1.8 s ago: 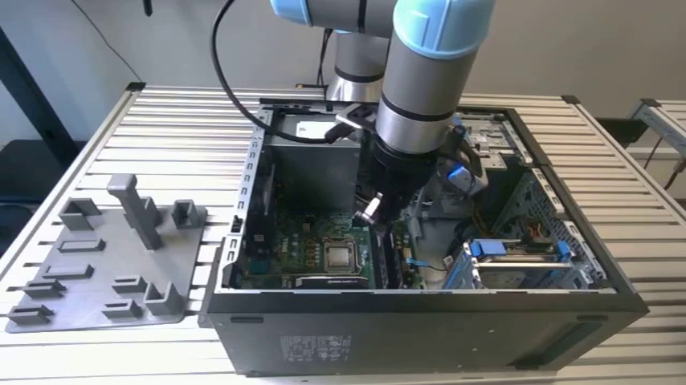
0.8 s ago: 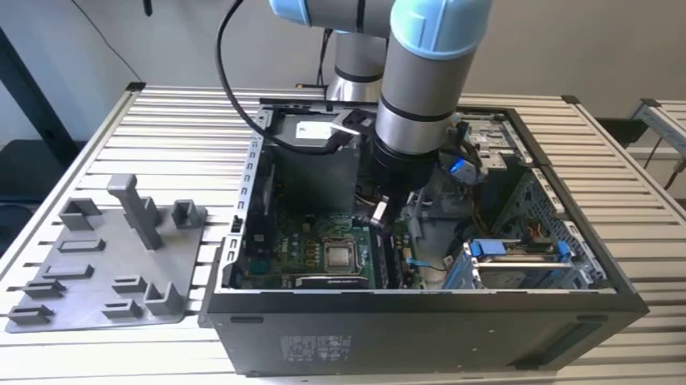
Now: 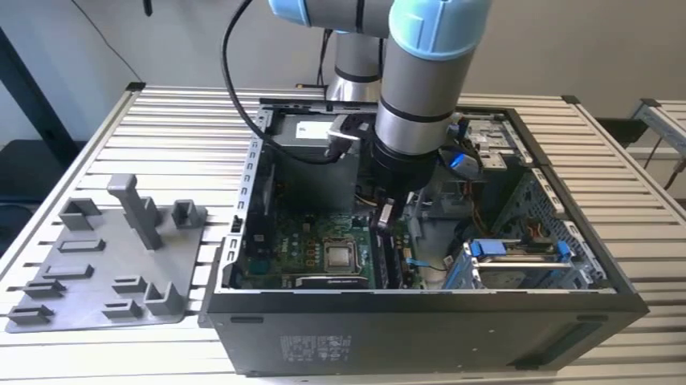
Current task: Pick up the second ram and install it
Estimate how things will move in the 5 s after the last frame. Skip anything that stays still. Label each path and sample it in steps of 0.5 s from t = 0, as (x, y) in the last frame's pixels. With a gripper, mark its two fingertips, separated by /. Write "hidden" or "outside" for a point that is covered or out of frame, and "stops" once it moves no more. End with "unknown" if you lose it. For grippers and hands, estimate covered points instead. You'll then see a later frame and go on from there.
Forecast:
gripper: (386, 232)/(386, 233) (386, 233)/(386, 233) (385, 234)/(385, 235) (384, 235)/(384, 235) (383, 238)/(383, 239) (383, 241)/(383, 242) (384, 234)/(384, 234) (387, 224)/(387, 224) (389, 214)/(389, 214) stops

